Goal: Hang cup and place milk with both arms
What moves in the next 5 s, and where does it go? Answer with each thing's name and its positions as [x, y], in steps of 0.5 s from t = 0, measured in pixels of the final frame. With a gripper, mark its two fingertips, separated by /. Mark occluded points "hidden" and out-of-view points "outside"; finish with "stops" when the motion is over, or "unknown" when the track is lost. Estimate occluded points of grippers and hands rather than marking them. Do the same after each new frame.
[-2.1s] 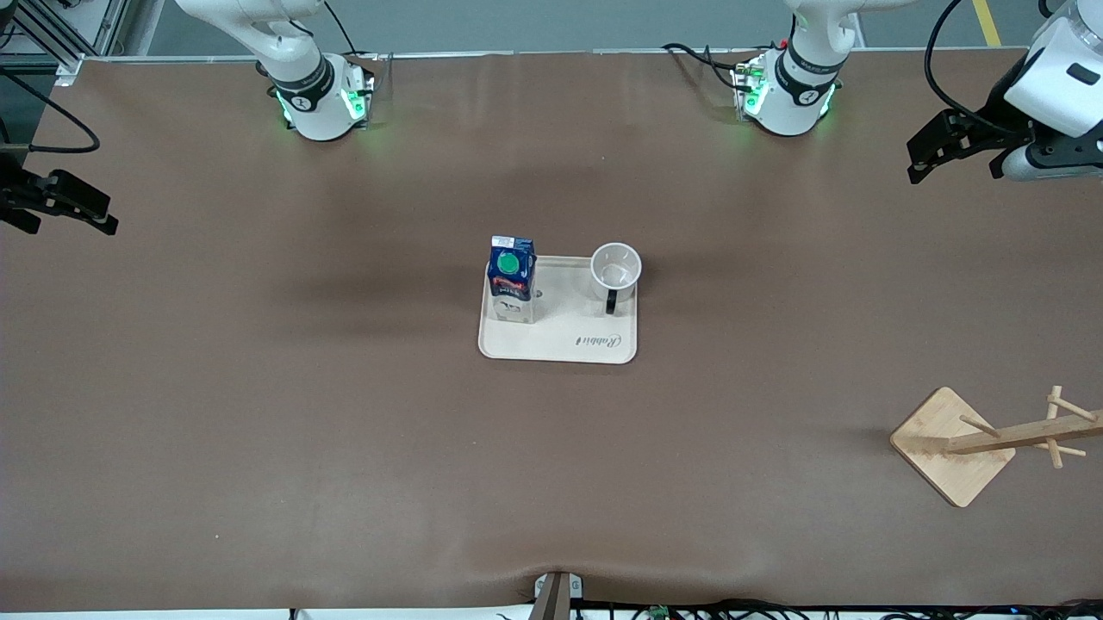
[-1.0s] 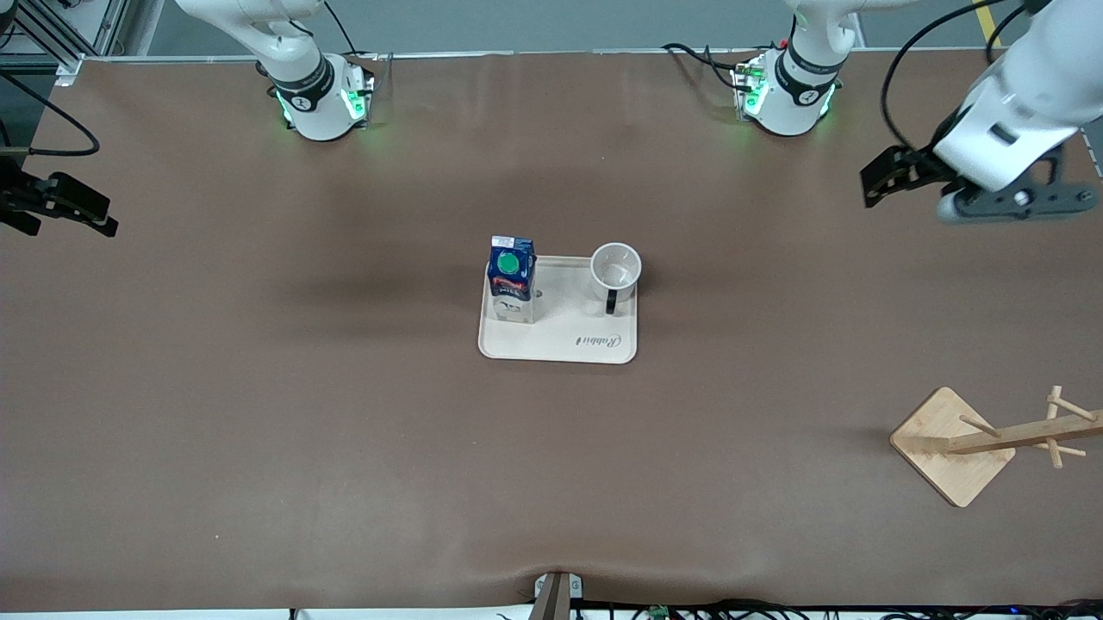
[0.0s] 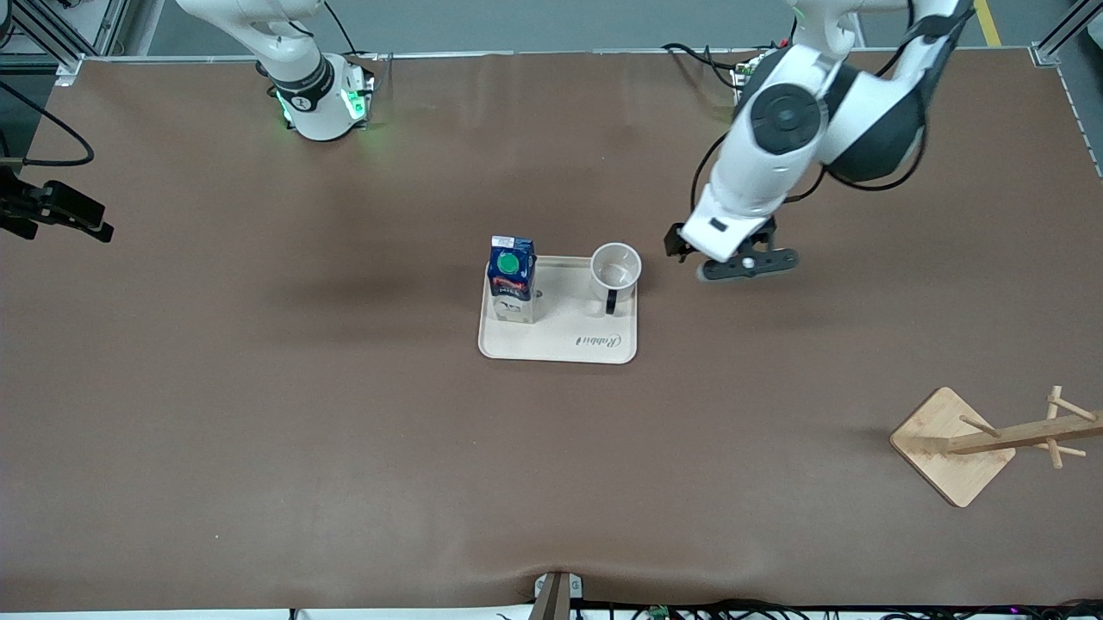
white smiley cup: [615, 272] [615, 272] [615, 272] [615, 272] [614, 273] [610, 274] [610, 282] [646, 304] [745, 320] [844, 335] [920, 344]
robot's left gripper: [683, 256]/[737, 248] [652, 266]/[700, 266] [636, 273]/[671, 275] [622, 267]/[654, 271] [622, 270]/[645, 273] [629, 272]/[633, 272] [628, 279]/[631, 279] [669, 295]/[673, 295] [773, 321]/[777, 321] [891, 339]/[895, 339] [979, 337]/[984, 338]
robot's right gripper: [37, 232]/[107, 235] [37, 232]/[107, 235] [37, 232]/[107, 235] [37, 232]/[107, 235] [37, 232]/[107, 235] [43, 237]/[112, 239] [47, 238]/[117, 239] [92, 264]/[158, 261] [203, 304]/[257, 296] [343, 286]/[397, 287] [451, 271]/[503, 274]

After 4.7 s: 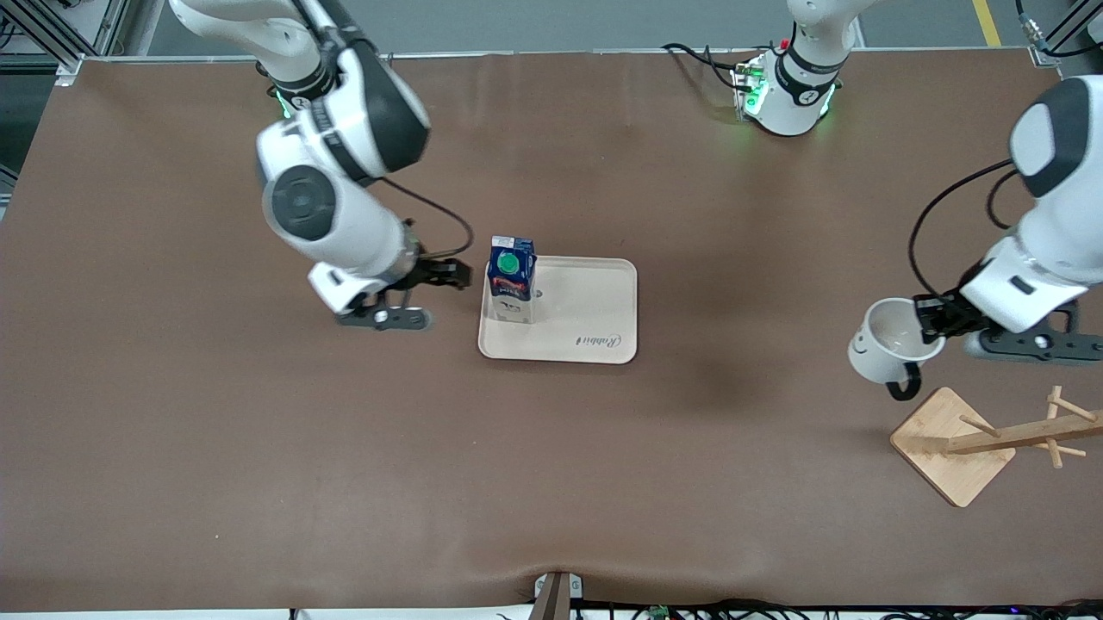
white smiley cup: [893, 343] [945, 344] [998, 346] [1014, 354] [1023, 359] [1025, 377] [1025, 400] [1028, 410] [1032, 403] [1030, 409] [1028, 415]
blue and white milk carton: [510, 279] [510, 279] [510, 279] [509, 282] [472, 282] [392, 291] [301, 301] [241, 308] stops
robot's left gripper: [929, 337]/[934, 338] [1009, 335]/[1014, 336] [1044, 340]/[1049, 341] [1055, 352]/[1060, 354] [1062, 356]/[1066, 358] [1072, 360]/[1077, 362] [1086, 363]/[1090, 364] [1082, 365]/outside [1053, 334]/outside [1036, 291]/[1100, 294] [1025, 270]/[1094, 270]
robot's right gripper: [408, 281]/[461, 283] [468, 270]/[519, 272] [480, 263]/[530, 268] [489, 268]/[526, 273] [461, 267]/[498, 275] [300, 290]/[335, 296] [203, 305]/[236, 308] [204, 300]/[236, 304] [196, 300]/[242, 306] [183, 305]/[232, 310] [183, 303]/[232, 309]

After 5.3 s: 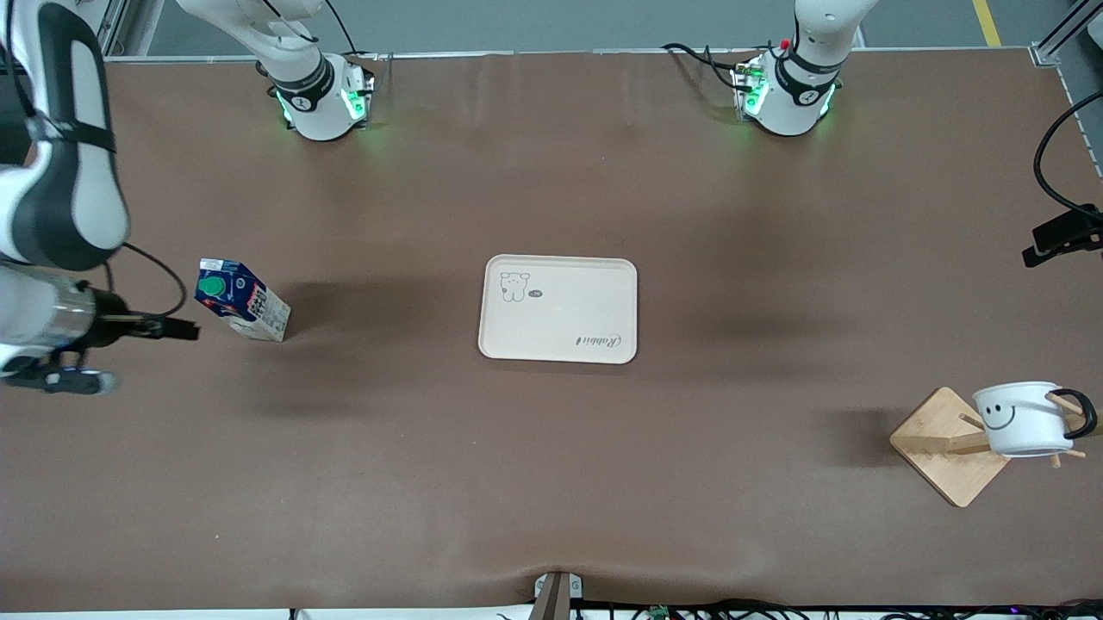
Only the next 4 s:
robot's left gripper: [1028, 261]/[1101, 261] [1035, 258]/outside [980, 233]/[1064, 236] [955, 215]/[1035, 219] [927, 203]/[1004, 204] stops
robot's right gripper: [140, 327]/[194, 333] outside/[72, 462] [20, 375]/[94, 380] [47, 225]/[121, 225] [41, 217]/[115, 220] [19, 215]/[97, 217] stops

